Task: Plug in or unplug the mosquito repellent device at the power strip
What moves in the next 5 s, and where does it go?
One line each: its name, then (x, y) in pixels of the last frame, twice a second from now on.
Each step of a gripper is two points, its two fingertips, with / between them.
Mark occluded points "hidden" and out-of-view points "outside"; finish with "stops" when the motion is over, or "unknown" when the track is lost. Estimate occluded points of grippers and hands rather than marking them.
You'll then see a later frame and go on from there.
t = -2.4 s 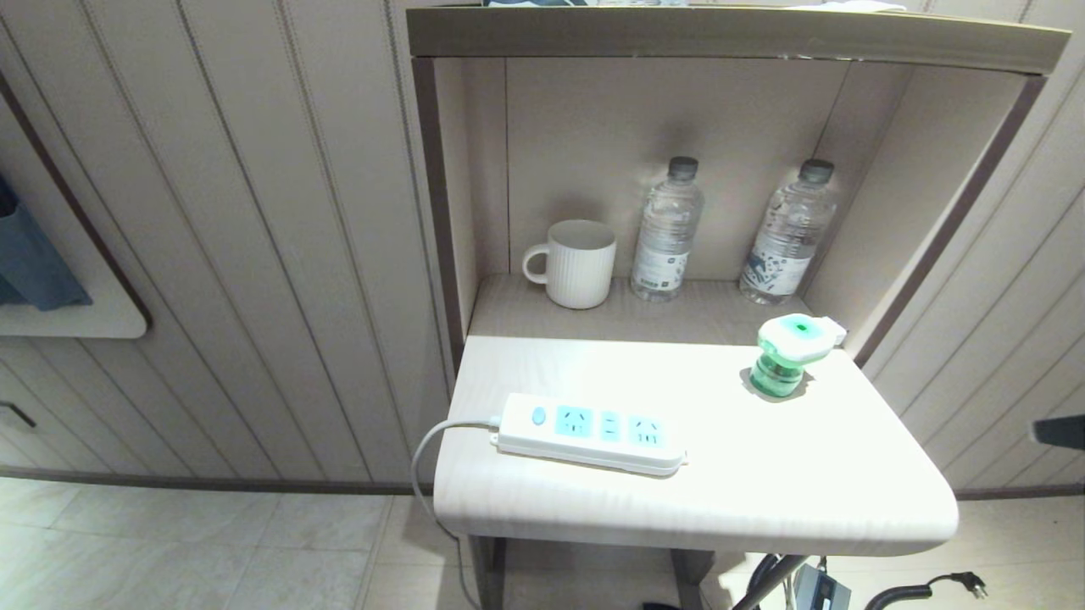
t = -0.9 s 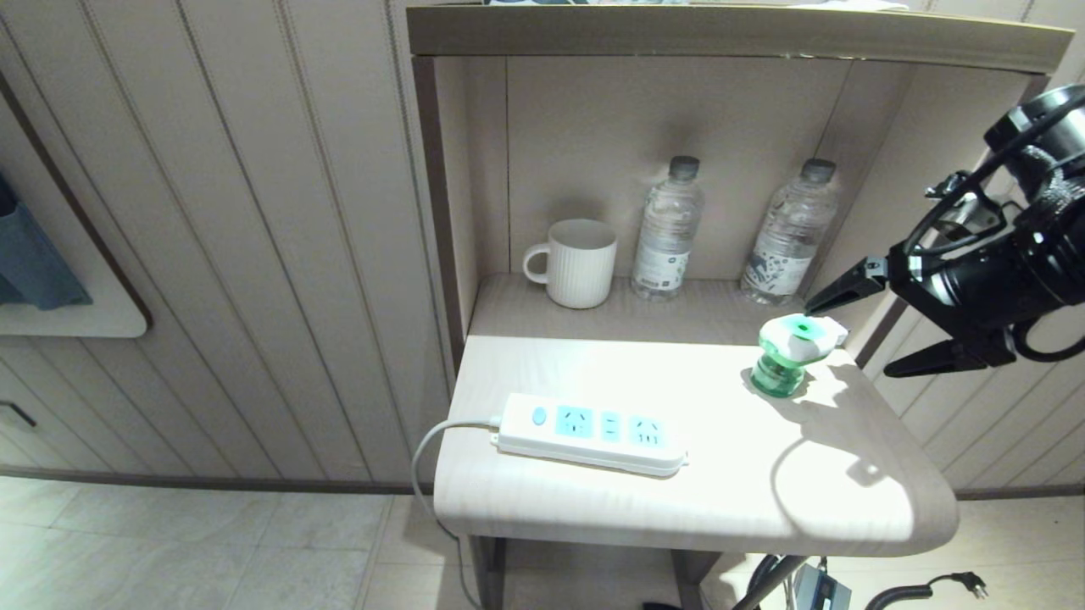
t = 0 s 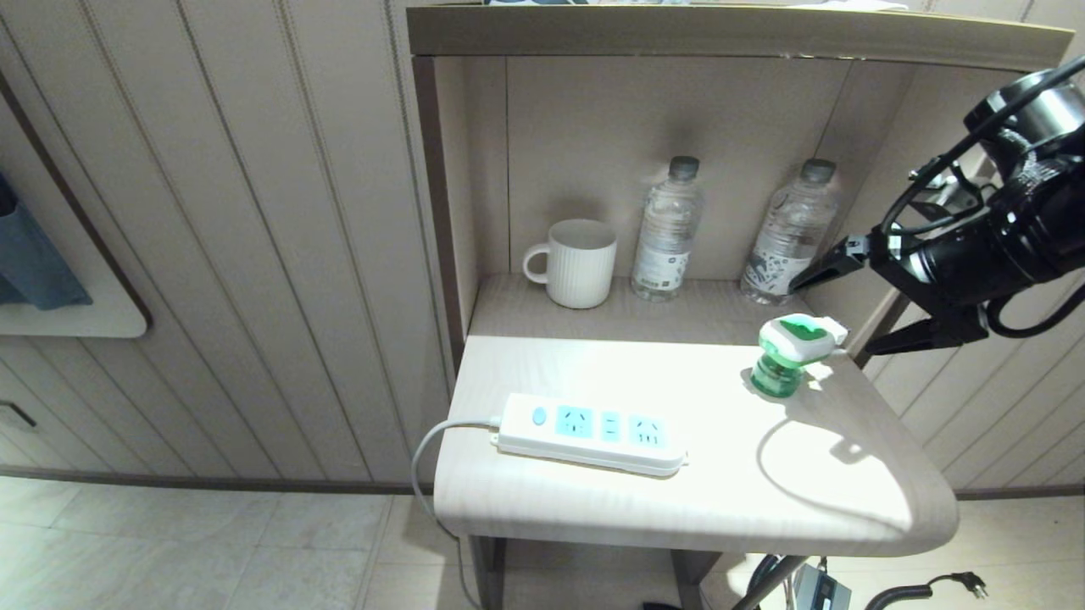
green and white mosquito repellent device: (790, 352) (789, 352) (786, 350) (784, 348) (783, 346) (782, 344) (775, 342) (768, 339) stops
robot's right gripper: (783, 288)/(859, 347) (757, 277)/(830, 334) (755, 275)/(827, 331) (748, 274)/(818, 328) (737, 268)/(804, 319) (725, 269)/(792, 319) (710, 265)/(775, 314) (691, 268)/(756, 313) (693, 267)/(758, 312) (716, 271)/(795, 307) (735, 300)/(816, 320)

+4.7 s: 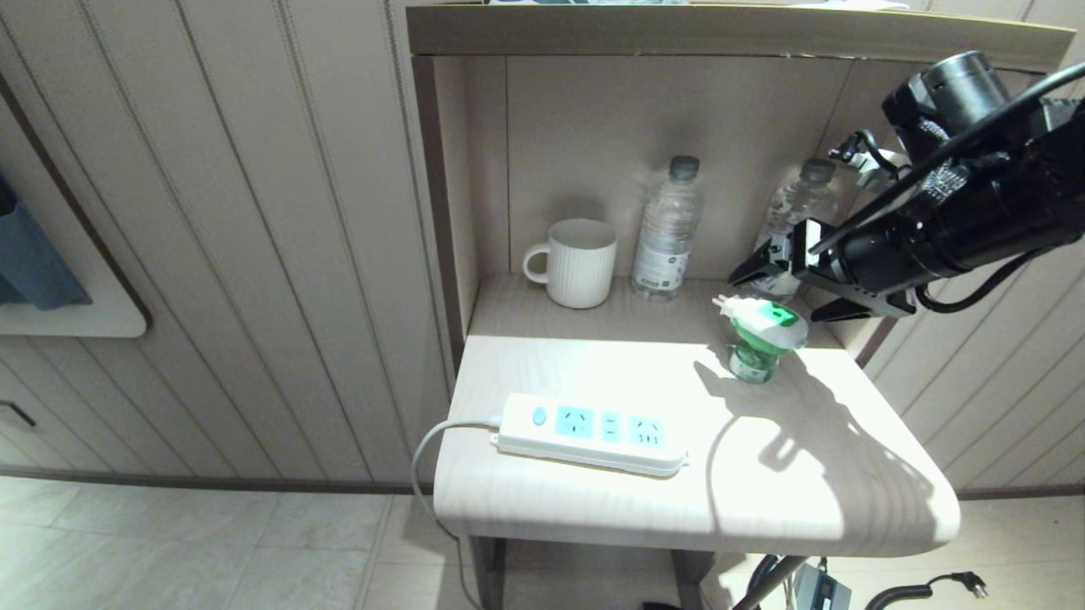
robot's right gripper: (723, 282)/(805, 315) (739, 301)/(818, 315) (743, 308)/(818, 312) (735, 351)/(808, 340) (740, 363)/(813, 335) (766, 363)/(843, 341) (762, 379)/(836, 363) (746, 357)/(818, 342) (737, 365)/(808, 350) (734, 359)/(804, 346) (732, 352)/(802, 340)

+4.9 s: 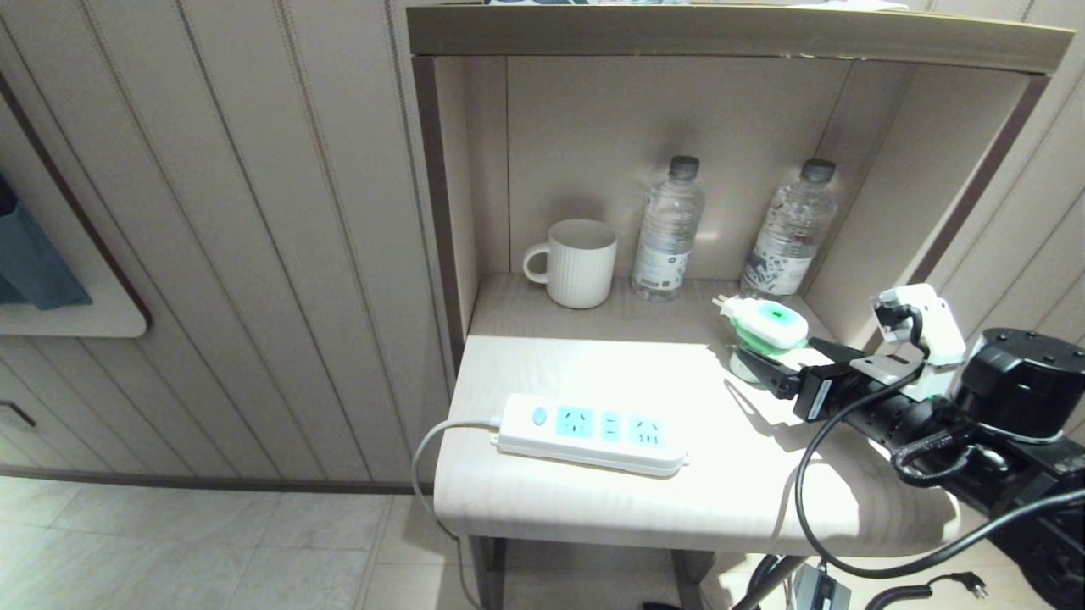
green and white mosquito repellent device: (761, 336) (761, 336) (761, 336) (761, 336) (761, 336) (767, 336) (772, 336) (783, 324) (801, 298) (793, 331) (784, 364)
robot's right gripper: (732, 353)/(802, 341) (731, 344)/(801, 332) (725, 343)/(794, 331) (725, 338)/(794, 327) (724, 333)/(793, 324) (736, 330)/(782, 324) (742, 331)/(778, 326) (750, 310)/(786, 311) (778, 277)/(818, 286) (760, 385)/(807, 383) (741, 382)/(787, 371)

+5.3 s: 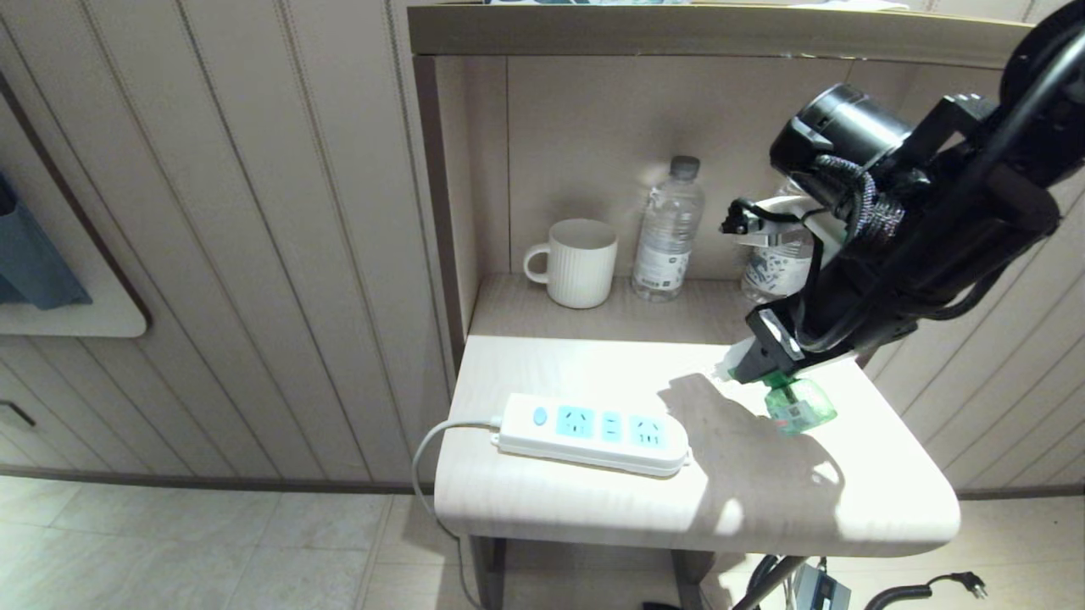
green and white mosquito repellent device: (780, 381) (778, 369) (751, 364) (725, 390) (694, 416) (669, 443) (654, 460) (649, 469) (644, 481) (639, 491) (636, 491)
white power strip: (590, 434) (590, 434) (590, 434) (589, 444) (585, 477) (581, 504) stops
robot's right gripper: (739, 381)/(785, 365) (733, 374)/(778, 354) (709, 374)/(753, 349) (684, 403)/(726, 373) (653, 429)/(691, 395) (631, 463)/(658, 423) (627, 488)/(640, 444) (624, 500)/(631, 453) (619, 521)/(624, 472) (619, 523)/(622, 474) (612, 522)/(615, 474)

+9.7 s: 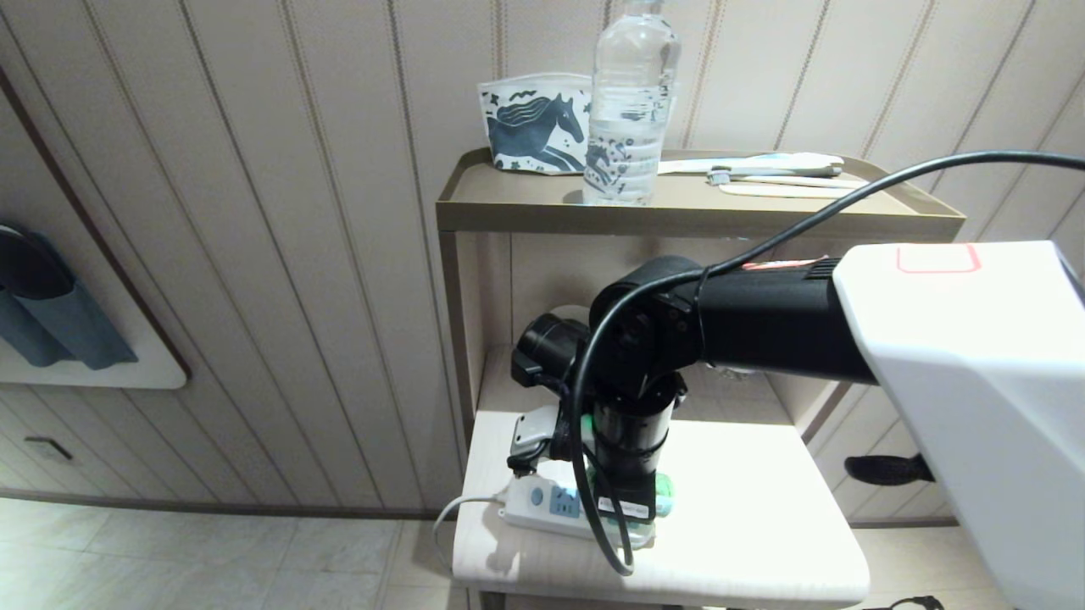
green and white mosquito repellent device: (627, 491) (633, 494) (639, 496) (641, 498) (636, 500) (621, 509) (629, 507) (646, 489) (689, 450) (728, 442) (751, 437)
white power strip: (580, 508) (580, 508) (580, 508) (580, 508) (577, 509) (554, 513) stops
robot's right gripper: (611, 521)/(613, 474) (633, 528)/(633, 478) (630, 529)/(630, 479) (627, 531)/(627, 482) (617, 535)/(617, 485) (619, 541)/(619, 491) (636, 543)/(635, 492) (641, 523)/(643, 473) (673, 487)/(692, 445) (693, 469)/(732, 447) (732, 433)/(778, 430)

